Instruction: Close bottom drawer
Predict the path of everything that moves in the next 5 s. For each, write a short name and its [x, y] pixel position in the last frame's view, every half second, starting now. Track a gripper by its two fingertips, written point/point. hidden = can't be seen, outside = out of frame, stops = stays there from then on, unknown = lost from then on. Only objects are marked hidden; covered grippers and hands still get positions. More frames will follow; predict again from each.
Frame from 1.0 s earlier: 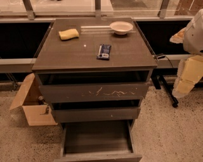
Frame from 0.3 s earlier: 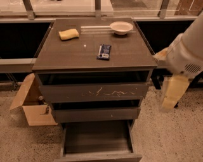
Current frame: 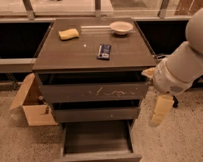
robot gripper with yellow fingers: [142, 73]/[153, 125] [128, 99]/[138, 147] [122, 108]/[133, 153] [121, 121]/[134, 158] [121, 134]/[134, 161] [118, 150]/[128, 161] [117, 161]/[122, 161] [116, 161]/[121, 161] [114, 161]/[119, 161] stops

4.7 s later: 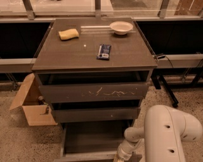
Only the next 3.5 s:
grey wooden drawer: [98, 143] [97, 142] [97, 139] [97, 136] [97, 132] [96, 129] [96, 129] [96, 124]
robot gripper with yellow fingers: [113, 161]/[117, 161] [113, 161]/[118, 161] [115, 157]/[120, 161] [117, 149]/[124, 161] [120, 143]/[127, 161] [124, 140]/[129, 156] [126, 137]/[131, 151] [130, 129]/[135, 151]

